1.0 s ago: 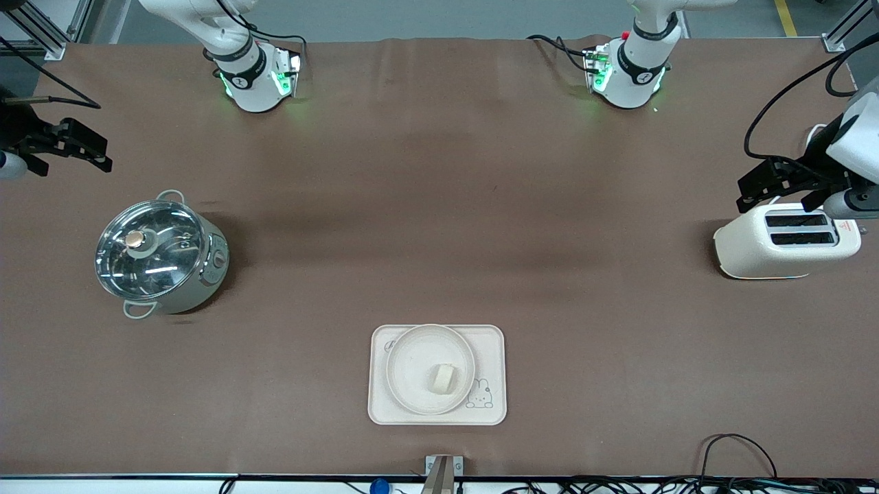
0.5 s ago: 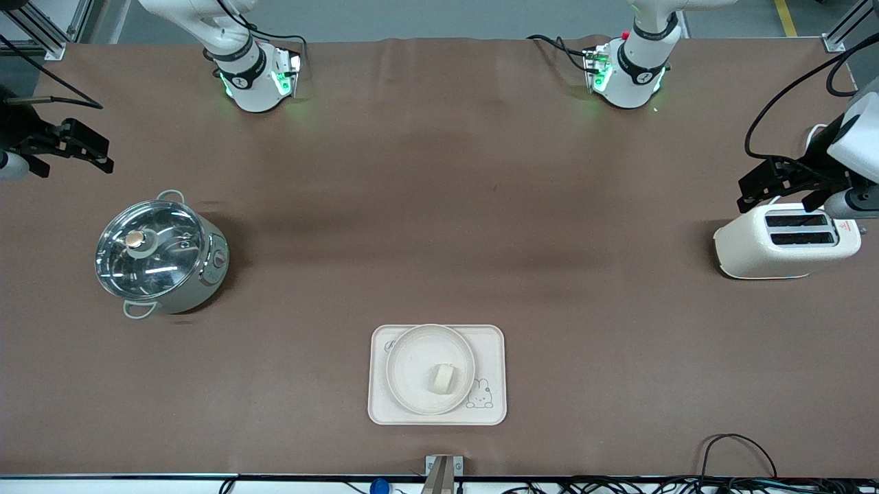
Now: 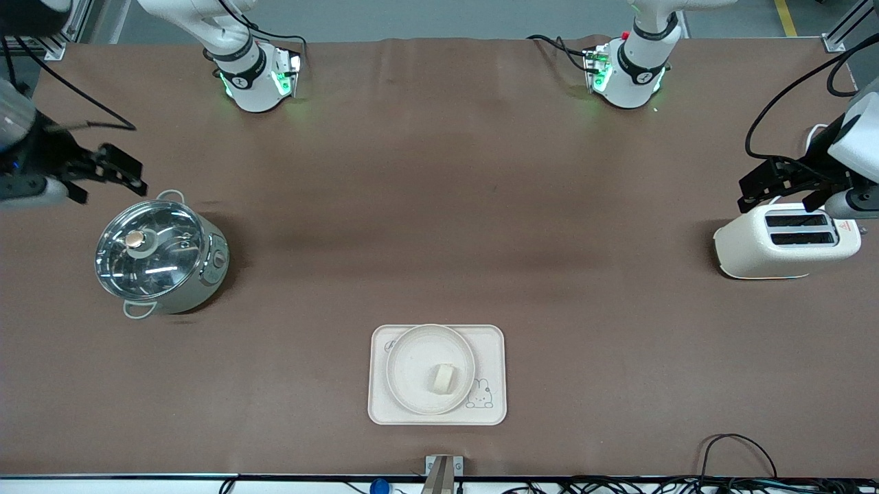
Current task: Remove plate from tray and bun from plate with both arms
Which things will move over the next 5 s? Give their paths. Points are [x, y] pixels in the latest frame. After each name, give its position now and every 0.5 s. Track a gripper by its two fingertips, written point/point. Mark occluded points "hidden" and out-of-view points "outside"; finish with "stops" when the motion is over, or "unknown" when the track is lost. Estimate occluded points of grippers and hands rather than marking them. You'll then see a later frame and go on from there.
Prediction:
round cream plate: [431, 369] [431, 369] [431, 369] [431, 369] [431, 368] [430, 364] [429, 361] [434, 331] [437, 292] [436, 272] [435, 265]
small pale bun: [444, 377] [444, 377] [444, 377] [444, 377] [444, 376] [444, 372] [444, 368] [449, 339] [451, 300] [450, 281] [449, 273]
robot's left gripper: [744, 208]/[803, 207] [742, 210]/[801, 209] [740, 211]/[798, 210] [741, 211]/[800, 210] [741, 211]/[800, 210] [741, 211]/[800, 210] [741, 211]/[800, 210] [741, 211]/[800, 210] [741, 211]/[800, 210] [740, 210]/[798, 209] [632, 236]/[682, 235]
robot's right gripper: [87, 198]/[142, 191] [201, 280]/[241, 272] [306, 327]/[344, 323] [358, 352]/[391, 353] [382, 359]/[404, 360] [390, 365]/[397, 365] [386, 371]/[388, 371] [393, 339]/[395, 338] [400, 279]/[402, 279] [387, 272]/[402, 270] [307, 251]/[344, 246]

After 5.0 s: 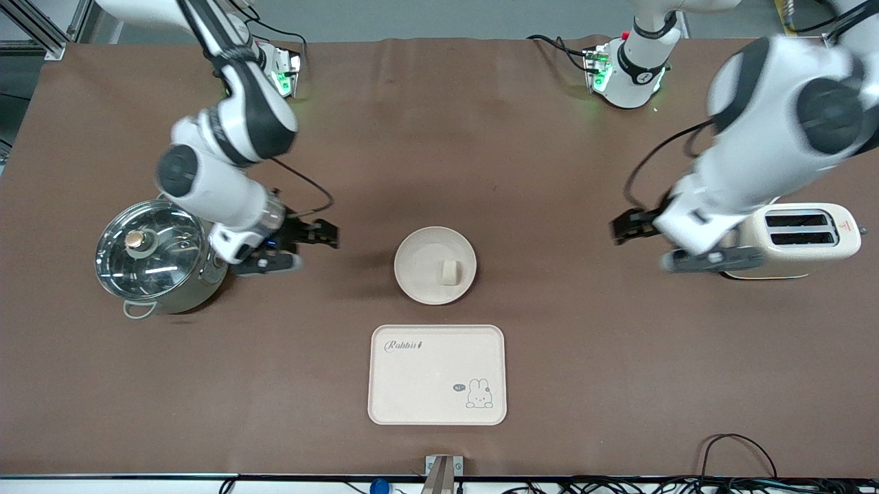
small pale bun: [449, 273] [449, 273] hidden hidden hidden hidden hidden hidden [566, 293] stops
robot's left gripper: [619, 239]/[669, 238] [462, 262]/[503, 259] [434, 274]/[471, 274] [430, 272]/[462, 272] [443, 274]/[449, 273] [455, 278]/[457, 278] [561, 299]/[563, 299] [601, 307]/[606, 308] [605, 316]/[639, 318] [689, 296]/[739, 296] [756, 223]/[817, 223]
robot's right gripper: [297, 250]/[335, 245] [175, 219]/[219, 217] [97, 177]/[148, 174] [30, 148]/[91, 147] [16, 155]/[81, 155] [17, 162]/[82, 162] [22, 167]/[86, 167] [27, 170]/[90, 169] stops

